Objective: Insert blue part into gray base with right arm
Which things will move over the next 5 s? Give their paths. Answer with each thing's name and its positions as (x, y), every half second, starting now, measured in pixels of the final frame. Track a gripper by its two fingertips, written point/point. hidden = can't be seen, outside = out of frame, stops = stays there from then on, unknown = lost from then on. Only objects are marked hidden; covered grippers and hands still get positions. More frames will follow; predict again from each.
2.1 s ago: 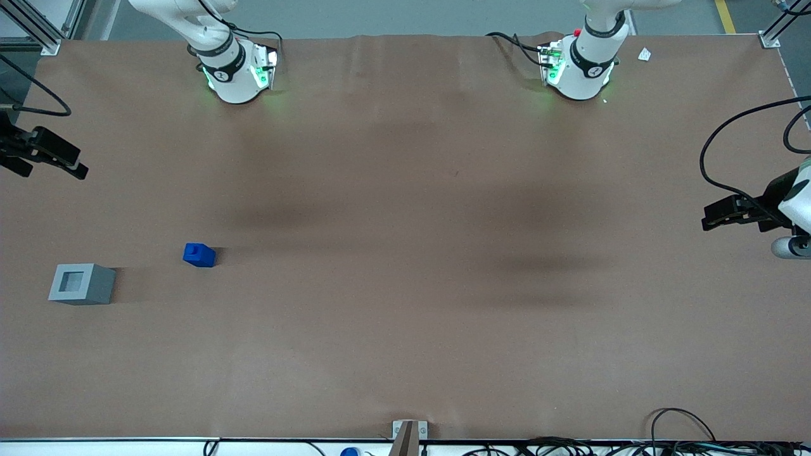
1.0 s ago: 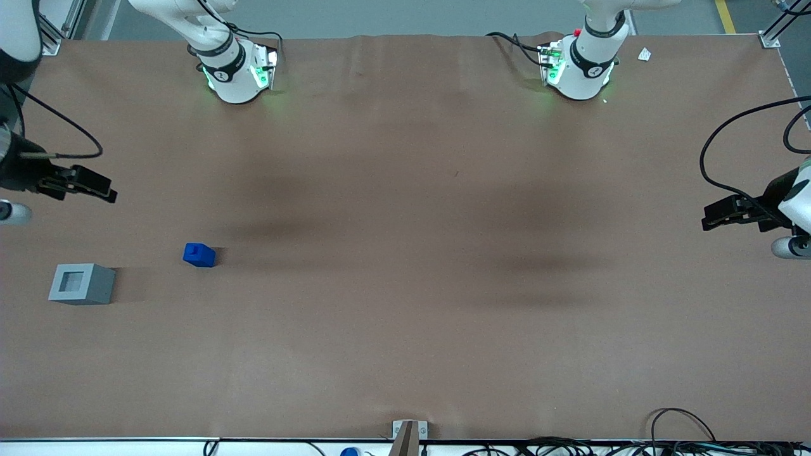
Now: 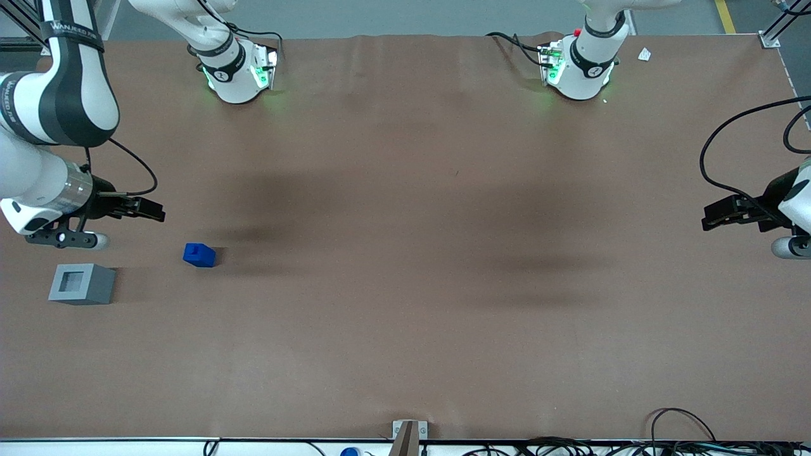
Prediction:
blue part: (199, 255) (199, 255) (199, 255) (199, 255) (199, 255) (199, 255) (199, 255) (161, 259) (121, 263) (83, 268) (63, 277)
left gripper: (163, 222)/(165, 213) (174, 226)/(177, 217) (185, 229)/(186, 221) (197, 237)/(198, 229) (208, 252)/(209, 244) (207, 253)/(208, 246) (207, 255)/(208, 247) (167, 259)/(169, 252) (126, 265)/(129, 257) (87, 269)/(90, 262) (66, 277)/(68, 269)

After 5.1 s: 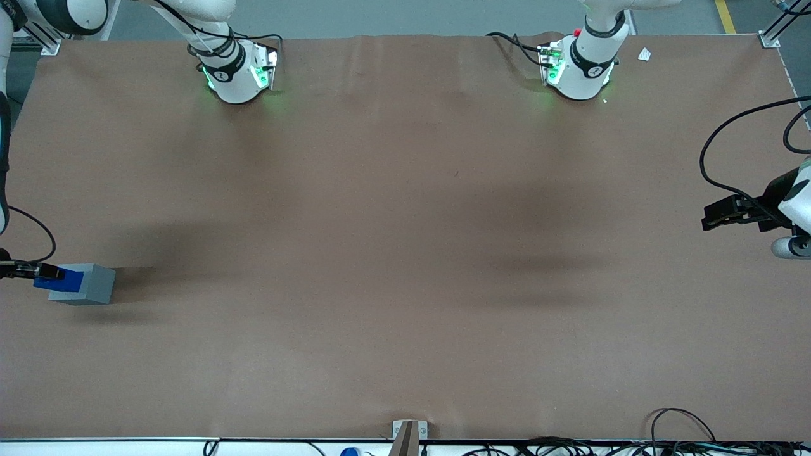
left gripper: (62, 279)/(65, 271) (62, 278)/(65, 270) (62, 277)/(65, 269) (63, 278)/(65, 269) (65, 279)/(67, 271) (69, 280)/(72, 272) (80, 276)/(82, 268) (98, 258)/(101, 249) (118, 226)/(121, 216) (123, 195)/(126, 184) (120, 170)/(123, 159)

